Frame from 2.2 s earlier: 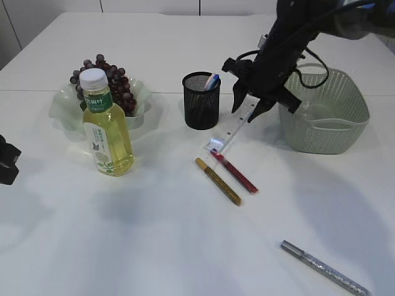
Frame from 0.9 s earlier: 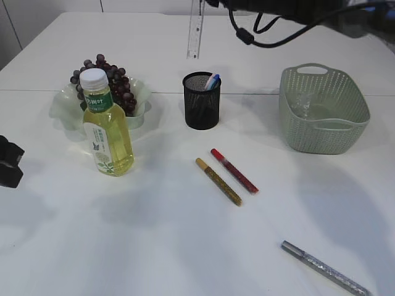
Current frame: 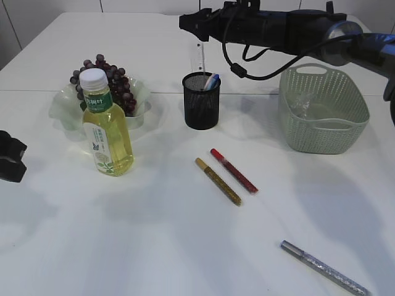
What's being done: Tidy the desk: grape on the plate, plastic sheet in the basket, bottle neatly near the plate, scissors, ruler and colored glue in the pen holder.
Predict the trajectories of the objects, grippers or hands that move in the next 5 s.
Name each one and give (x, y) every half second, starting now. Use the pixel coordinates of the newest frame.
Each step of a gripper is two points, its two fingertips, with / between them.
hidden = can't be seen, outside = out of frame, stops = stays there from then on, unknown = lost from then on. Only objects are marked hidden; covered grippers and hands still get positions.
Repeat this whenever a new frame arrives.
robot's left gripper: (0, 172)/(18, 175) outside/(17, 177) outside/(17, 180) stops
robot's right gripper: (183, 23)/(198, 22) (197, 11)/(217, 12) (220, 66)/(237, 64) (222, 129)/(237, 124) (220, 156)/(235, 151) (221, 167)/(235, 163) (223, 166)/(235, 162) (224, 166)/(232, 163) (225, 164)/(228, 163) (221, 166)/(232, 162) (219, 165)/(232, 161)

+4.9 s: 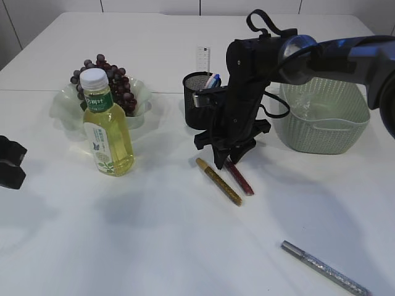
red glitter glue pen: (235, 172) (232, 172) (232, 169) (229, 143) (197, 65) (197, 68) (196, 70) (199, 102) stops
robot's left gripper: (1, 180)/(18, 181) (1, 180)/(18, 181) (1, 180)/(18, 181) (3, 176)/(19, 178) (3, 176)/(20, 178) (3, 176)/(20, 177) (3, 175)/(20, 177) (3, 175)/(20, 176) (6, 170)/(23, 172) stops
robot's right gripper: (218, 165)/(232, 161) (221, 166)/(229, 164) (225, 165)/(229, 163) (227, 140)/(231, 140) (194, 56)/(197, 58) (196, 16)/(199, 16) (193, 33)/(202, 32) (198, 39)/(212, 39) (250, 73)/(266, 71) (305, 120)/(324, 114) (351, 254)/(365, 238)

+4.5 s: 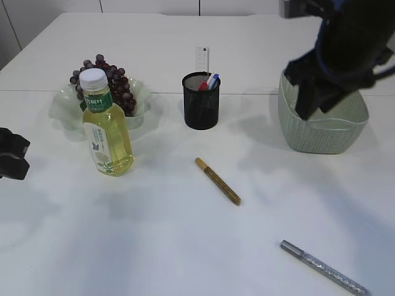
silver glitter glue pen: (325, 269) (325, 269) (325, 269) (325, 269) (325, 269) (324, 271) (318, 269) (304, 254) (246, 148) (215, 71) (189, 47)
robot's left gripper: (6, 170)/(22, 172) (6, 171)/(22, 173) (5, 172)/(22, 173) (5, 172)/(22, 173) (4, 172)/(21, 173) (4, 171)/(20, 173) (4, 171)/(20, 173) (3, 171)/(20, 173) (2, 172)/(19, 173) outside/(16, 180) outside/(15, 181)
robot's right gripper: (302, 116)/(321, 110) (352, 252)/(367, 236) (317, 248)/(329, 230) (312, 272)/(321, 253) (307, 275)/(316, 257) (307, 278)/(316, 261) (309, 279)/(315, 268) (295, 257)/(297, 252) (236, 134)/(240, 132) (202, 50)/(206, 50) (186, 35)/(189, 35)

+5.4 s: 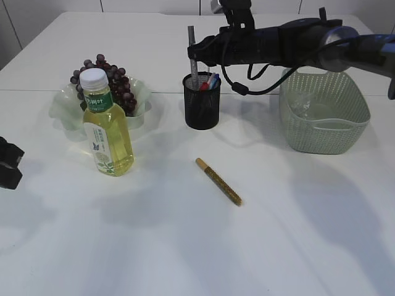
silver glitter glue pen: (194, 63) (194, 94) (194, 94) hidden (194, 94) stops
gold glitter glue pen: (218, 181) (218, 181) (218, 181) (218, 181) (218, 181) (218, 181) (219, 181) (221, 181) (223, 180) (223, 179) (218, 154)
robot's right gripper: (191, 53)/(195, 52) (186, 43)/(202, 42) (203, 46)/(222, 45) (202, 113)/(223, 106) (207, 154)/(226, 146) (209, 174)/(228, 166) (212, 181)/(230, 173) (216, 181)/(230, 174) (219, 179)/(226, 176) (221, 179)/(224, 177) (215, 175)/(218, 174)

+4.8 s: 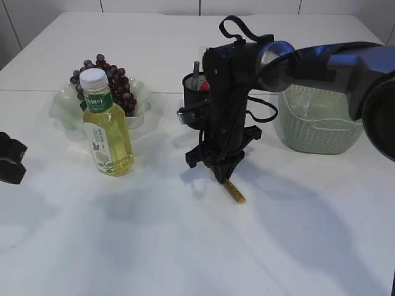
gold glitter glue pen: (223, 179) (212, 126) (202, 73) (194, 32) (195, 47) (199, 100) stops
robot's left gripper: (2, 174)/(18, 176) (2, 174)/(18, 176) (2, 174)/(18, 176) (3, 177)/(20, 178) (5, 180)/(22, 182) (4, 181)/(21, 183) (4, 181)/(21, 183) (3, 178)/(20, 181) outside/(3, 181) outside outside
robot's right gripper: (221, 178)/(224, 177) (210, 155)/(213, 154) (200, 86)/(202, 87) (194, 26)/(196, 26) (197, 45)/(199, 44) (190, 49)/(200, 46) (241, 63)/(257, 59) (270, 67)/(290, 63) (293, 75)/(315, 71) (330, 68)/(355, 63) outside

